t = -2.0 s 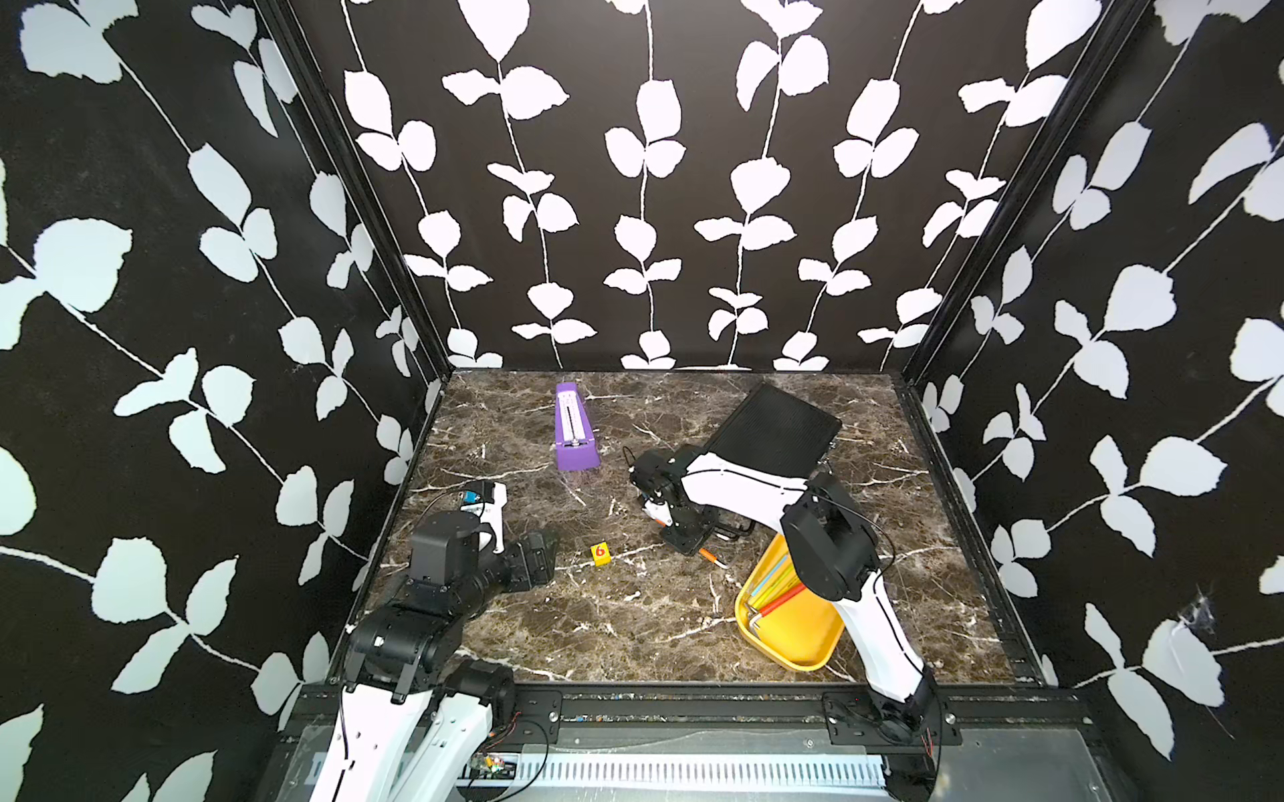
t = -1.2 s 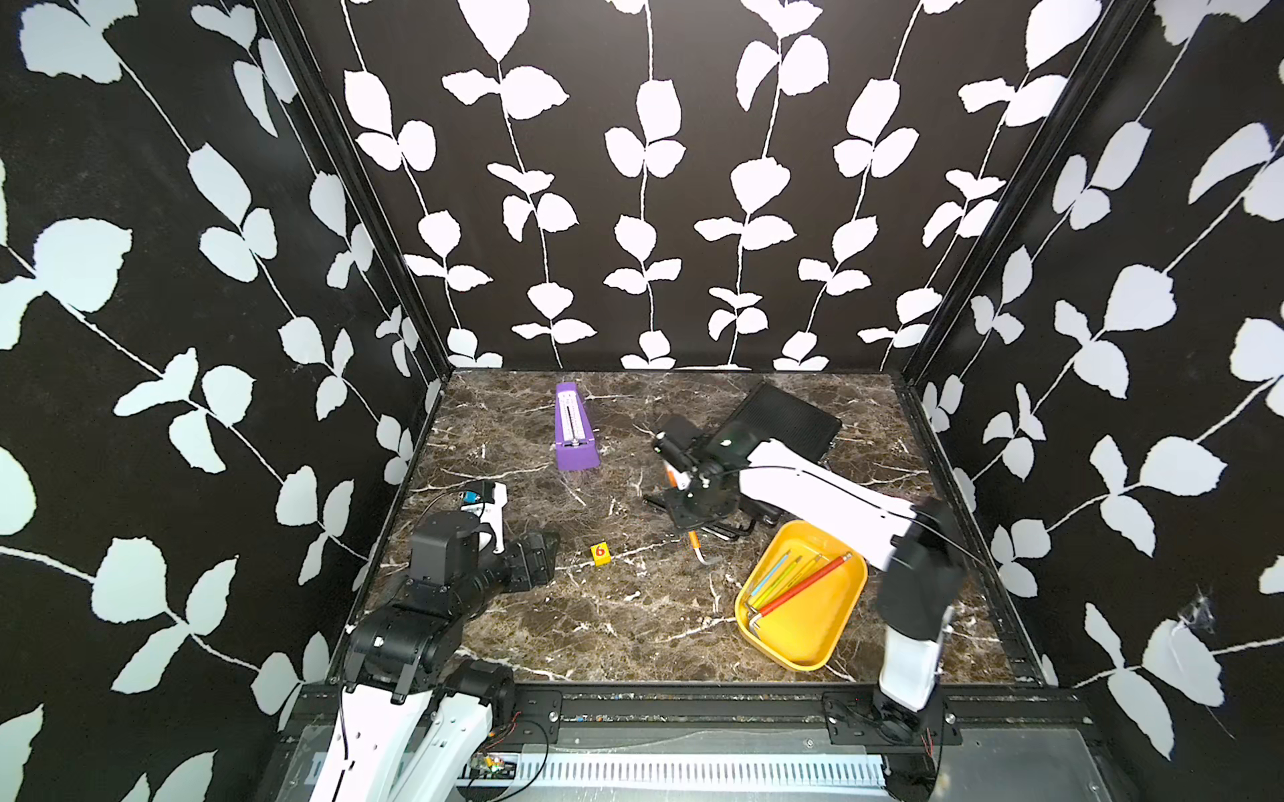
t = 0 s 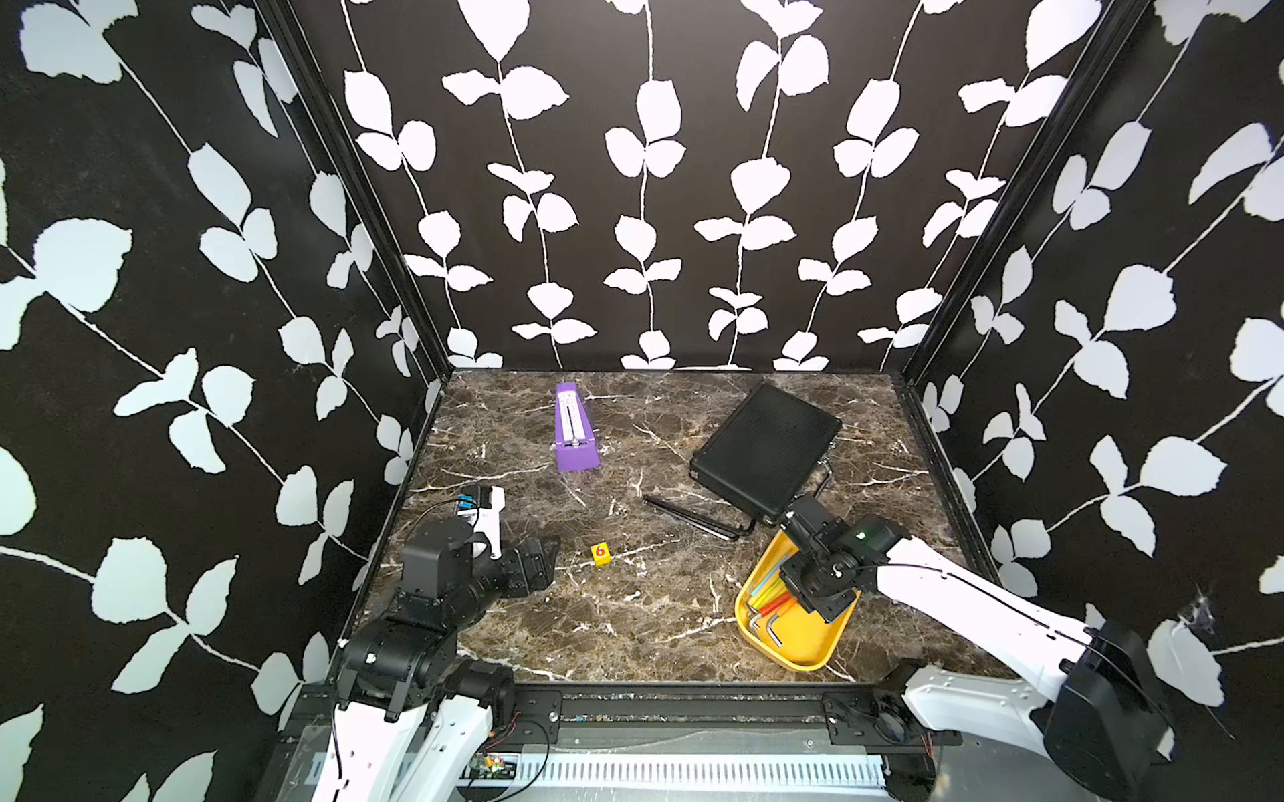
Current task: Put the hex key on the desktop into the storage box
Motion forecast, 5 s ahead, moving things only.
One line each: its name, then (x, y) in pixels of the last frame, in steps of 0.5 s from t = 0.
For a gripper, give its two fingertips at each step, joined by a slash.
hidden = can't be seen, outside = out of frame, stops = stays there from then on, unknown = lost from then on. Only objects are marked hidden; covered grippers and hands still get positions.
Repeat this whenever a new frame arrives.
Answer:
right gripper: (792, 587)/(800, 591) (796, 587)/(802, 593) (793, 584)/(811, 603) (799, 575)/(822, 597) (791, 569)/(817, 590) (786, 576)/(812, 596) (785, 581)/(811, 601) (784, 581)/(810, 601) (776, 575)/(802, 591) (735, 541)/(759, 541) (698, 515)/(720, 500)

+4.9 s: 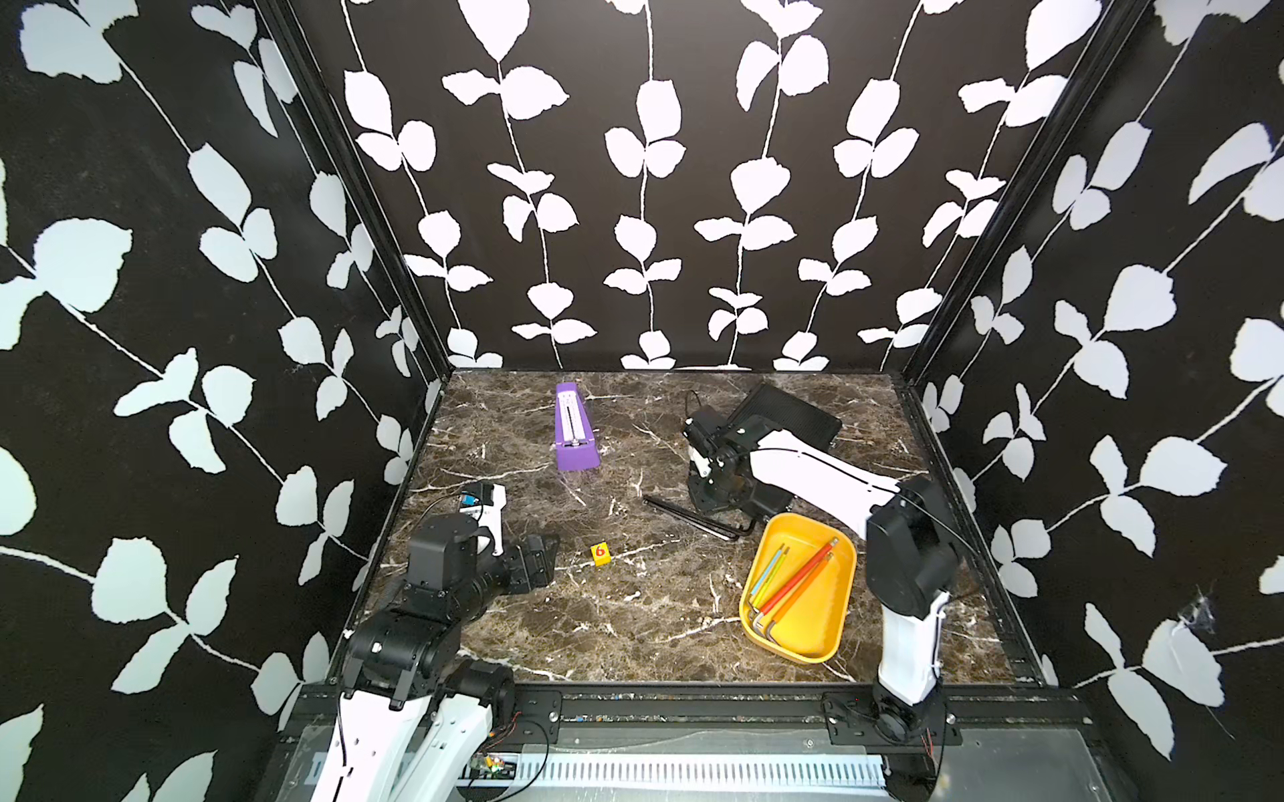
black hex key: (692, 519) (692, 519) (692, 519) (692, 519) (686, 525) (676, 533) (655, 538) (652, 534) (662, 527) (725, 547) (785, 567)
black hex key: (700, 515) (700, 515) (700, 515) (700, 515) (697, 520) (688, 527) (670, 537) stops
right gripper: (700, 511)/(722, 497) (693, 527)/(712, 511) (694, 530)/(710, 513) (692, 531)/(704, 515) (688, 535)/(702, 521) (677, 539)/(695, 529) (653, 540)/(669, 538) (648, 536)/(659, 536) (658, 529)/(668, 529) (720, 548)/(730, 550) (779, 567)/(789, 571)

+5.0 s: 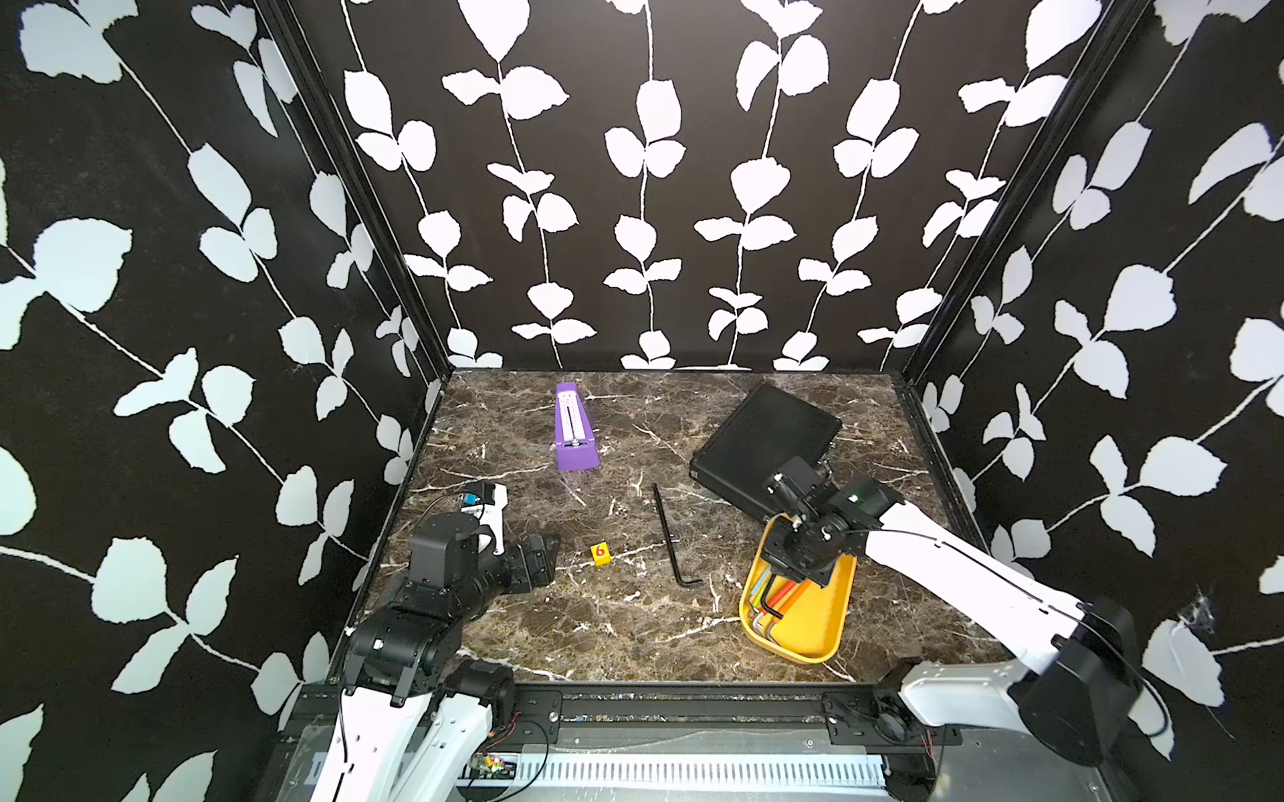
black hex key: (784, 565) (797, 585) (802, 595) stops
black hex key: (670, 539) (670, 539) (670, 539) (670, 539) (670, 539) (670, 539) (670, 539) (670, 539) (670, 538) (672, 530) (713, 521)
right gripper: (778, 565)/(789, 569) (792, 583)/(801, 589) (799, 593)/(806, 599) (799, 597)/(808, 603) (734, 557)/(760, 560) (673, 536)/(707, 534) (659, 545)/(686, 540) (660, 547)/(681, 543) (664, 546)/(679, 543) (668, 538)/(679, 536) (708, 527)/(718, 527)

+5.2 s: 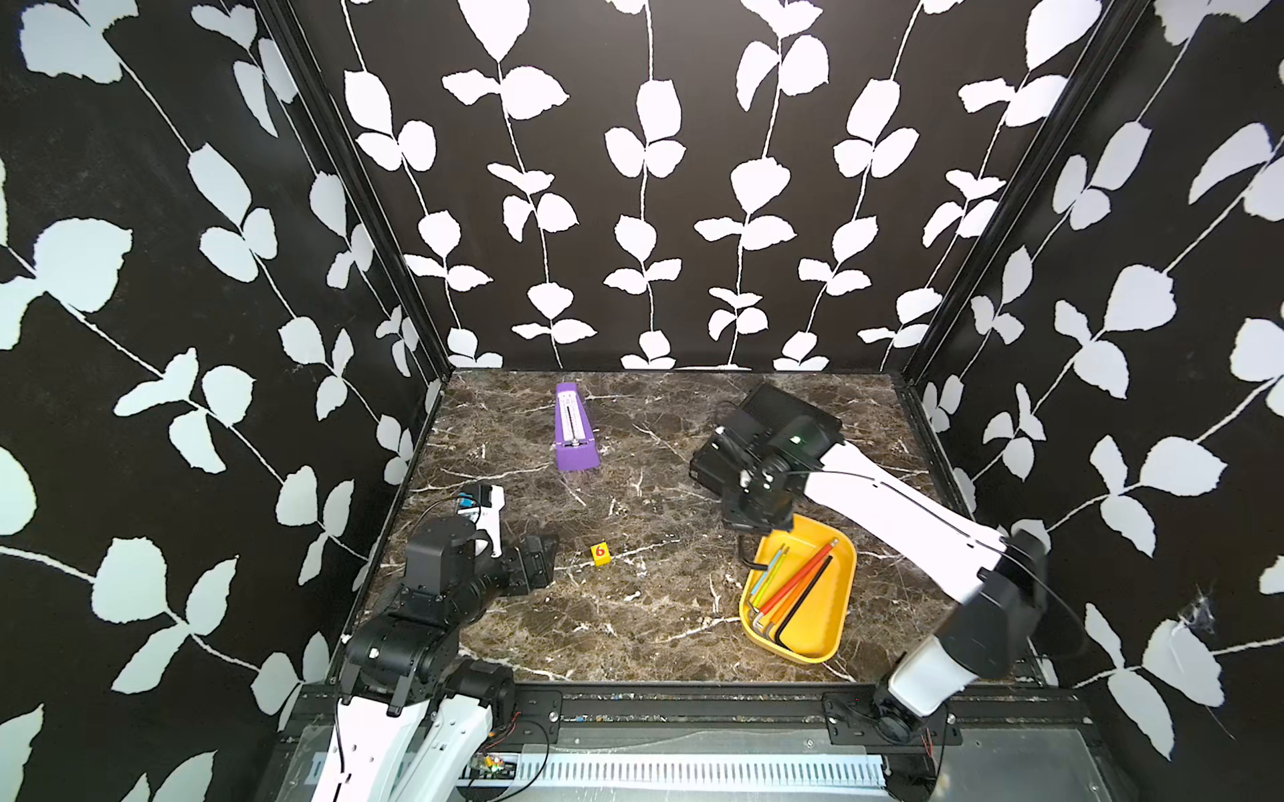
black hex key: (746, 519) (781, 558) (778, 565) (778, 566) (778, 568) (777, 571) (776, 579) stops
left gripper: (558, 541)/(554, 561) (558, 541)/(554, 561) (558, 541)/(554, 561) (558, 541)/(554, 561) (558, 541)/(554, 561) (558, 541)/(554, 561) (558, 541)/(554, 561) (558, 541)/(554, 561) (558, 541)/(554, 561) (546, 519)/(544, 539) (521, 489)/(528, 504)
right gripper: (740, 523)/(750, 525) (776, 559)/(786, 564) (774, 563)/(784, 569) (774, 564)/(784, 570) (774, 566)/(782, 572) (773, 569)/(781, 575) (769, 574)/(784, 583) (767, 569)/(784, 580) (764, 550)/(784, 562) (806, 487)/(825, 498) (857, 491)/(888, 498)

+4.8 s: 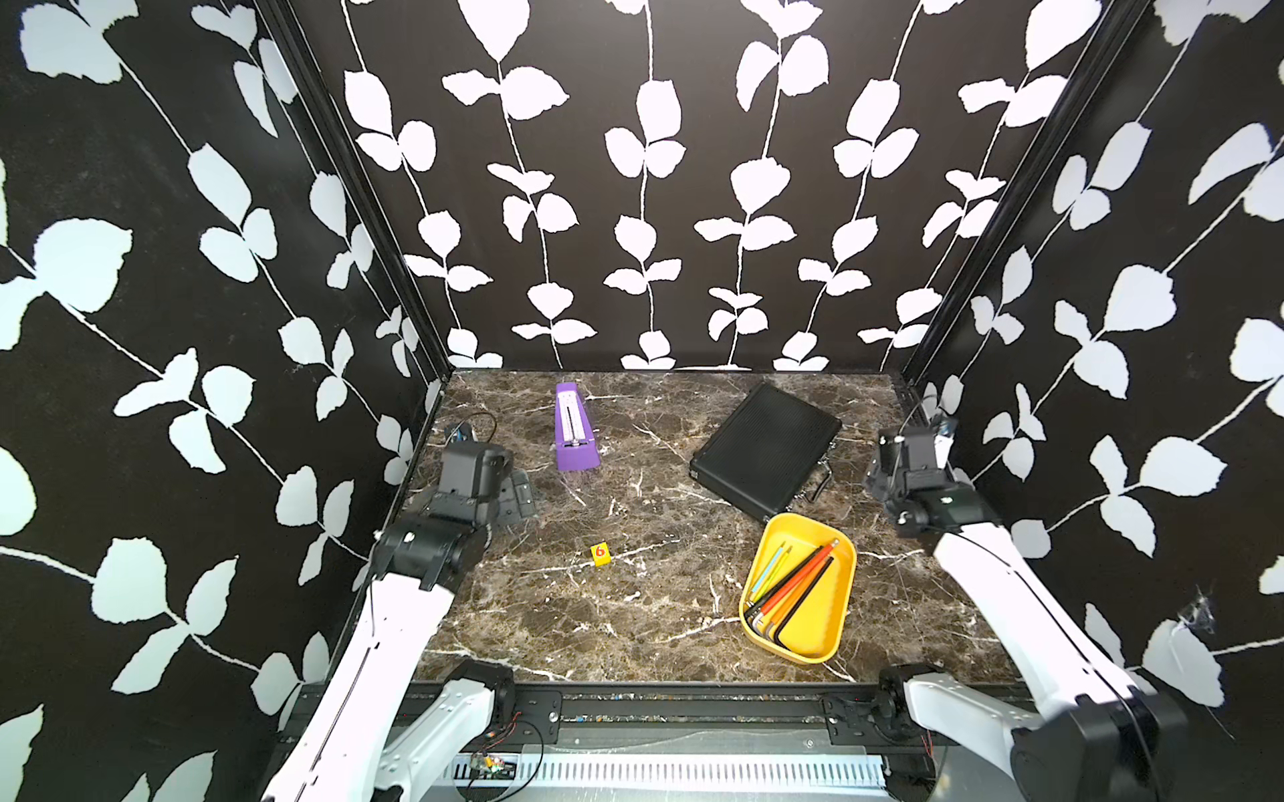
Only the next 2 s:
left gripper: (526, 489)/(528, 509) (515, 487)/(528, 495) (465, 496)/(470, 507) (482, 502)/(525, 506) (482, 508)/(538, 510)
right gripper: (871, 487)/(889, 495) (837, 496)/(887, 502) (840, 508)/(895, 514) stops

